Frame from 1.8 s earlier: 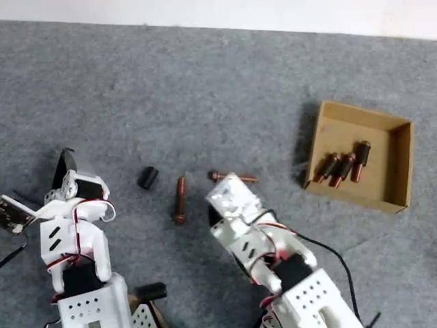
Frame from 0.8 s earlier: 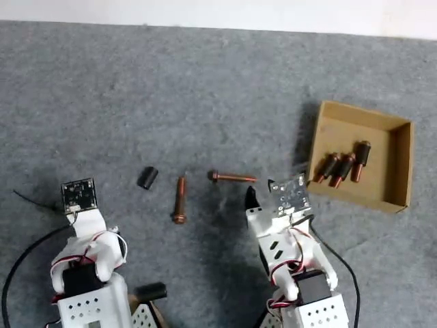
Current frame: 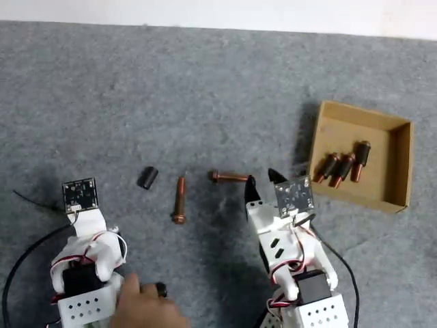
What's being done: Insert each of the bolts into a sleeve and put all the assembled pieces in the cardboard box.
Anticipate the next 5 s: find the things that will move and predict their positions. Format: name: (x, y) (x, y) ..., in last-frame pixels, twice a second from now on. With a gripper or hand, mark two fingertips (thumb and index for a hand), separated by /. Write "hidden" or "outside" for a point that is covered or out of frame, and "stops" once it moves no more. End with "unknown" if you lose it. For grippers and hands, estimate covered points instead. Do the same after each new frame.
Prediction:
black sleeve: (152, 291) (130, 273) (144, 260) (134, 246) (135, 247) (135, 247) (135, 247) (135, 247) hidden hidden hidden
left gripper: (82, 233)/(89, 232) (82, 233)/(89, 232) (84, 233)/(91, 232) (84, 233)/(91, 232) (84, 233)/(91, 232) (74, 236)/(81, 234) (47, 261)/(52, 257) (20, 287)/(24, 281) stops
right gripper: (251, 176)/(270, 169) (250, 171)/(270, 165) (250, 171)/(270, 165) (250, 171)/(270, 165) (250, 172)/(269, 164) (250, 173)/(269, 165) (213, 193)/(229, 181) (176, 213)/(190, 197) (148, 241)/(157, 222) (131, 256)/(137, 238) (130, 247)/(136, 235)
human hand: (132, 276)/(150, 286) (132, 266)/(155, 267) (140, 255)/(164, 243) (119, 286)/(143, 274) outside outside outside outside outside outside outside

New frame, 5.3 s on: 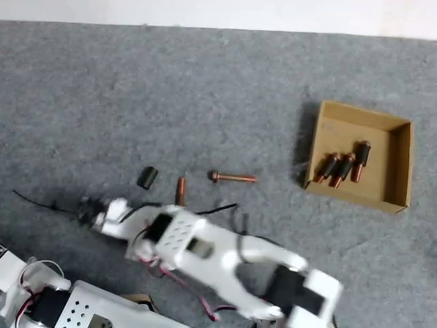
black sleeve: hidden hidden (218, 189) (244, 171) (246, 174) stops
left gripper: (20, 287)/(24, 281) (22, 276)/(26, 271) (24, 259)/(30, 254) (61, 169)/(87, 169) (142, 183)/(167, 184) (157, 183)/(182, 184) (163, 192)/(187, 192) (169, 200)/(190, 200) (174, 201)/(189, 202) (172, 202)/(183, 205) (167, 204)/(175, 211)
right gripper: (129, 238)/(135, 226) (166, 206)/(175, 196) (212, 192)/(223, 184) (237, 174)/(251, 167) (238, 177)/(253, 170) stops

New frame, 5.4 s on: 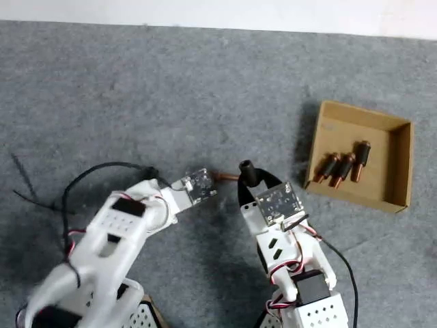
left gripper: (163, 206)/(169, 216) (164, 205)/(180, 214) (166, 204)/(192, 211) (167, 204)/(203, 209) (163, 200)/(198, 202) (158, 199)/(191, 200) (156, 200)/(187, 200) (151, 193)/(182, 195) (152, 192)/(181, 195) (154, 194)/(183, 197) (151, 192)/(180, 193)

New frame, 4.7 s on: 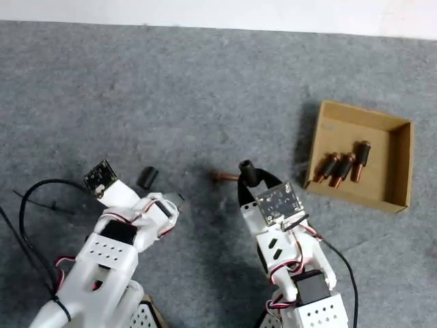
copper bolt: hidden (164, 209) (164, 209) (164, 209) (164, 209) (164, 209) (162, 205) (160, 202) (158, 198) (149, 205) (144, 199)
left gripper: (154, 195)/(182, 197) (148, 189)/(177, 189) (140, 179)/(169, 181) (143, 183)/(171, 189) (145, 189)/(170, 196) (147, 195)/(169, 203) (146, 195)/(163, 203) (145, 195)/(157, 204) (143, 195)/(151, 204) (139, 196)/(145, 203) (137, 188)/(142, 192)

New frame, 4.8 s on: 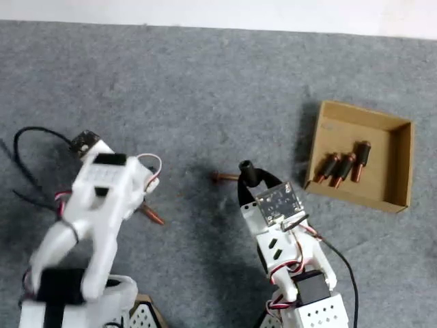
black sleeve: (249, 174) (235, 184) (218, 197) (218, 196) (219, 196) stops
copper bolt: (144, 208) (143, 186) (144, 170) (166, 169) (188, 168) (193, 169) (193, 172) (199, 176) (199, 180) (208, 191) (210, 193)
left gripper: (136, 197)/(141, 202) (137, 176)/(142, 178) (139, 162)/(146, 160) (161, 160)/(168, 159) (182, 159)/(190, 157) (187, 160)/(195, 159) (188, 162)/(195, 161) (194, 166)/(201, 165) (194, 172)/(202, 170) (204, 182)/(211, 180) (206, 184)/(213, 182)
right gripper: (241, 176)/(256, 169) (227, 187)/(241, 179) (212, 201)/(224, 191) stops

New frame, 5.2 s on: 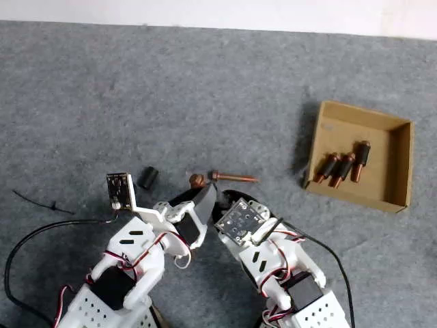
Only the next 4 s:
copper bolt: (210, 193) (211, 194) (211, 194) (211, 194) (211, 195) (211, 195) (211, 195) (211, 195) (224, 198)
left gripper: (206, 184)/(213, 182) (206, 184)/(213, 183) (206, 184)/(214, 183) (206, 185)/(214, 183) (206, 185)/(214, 184) (206, 185)/(214, 184) (206, 185)/(214, 184) (206, 185)/(214, 184) (202, 187)/(233, 185)

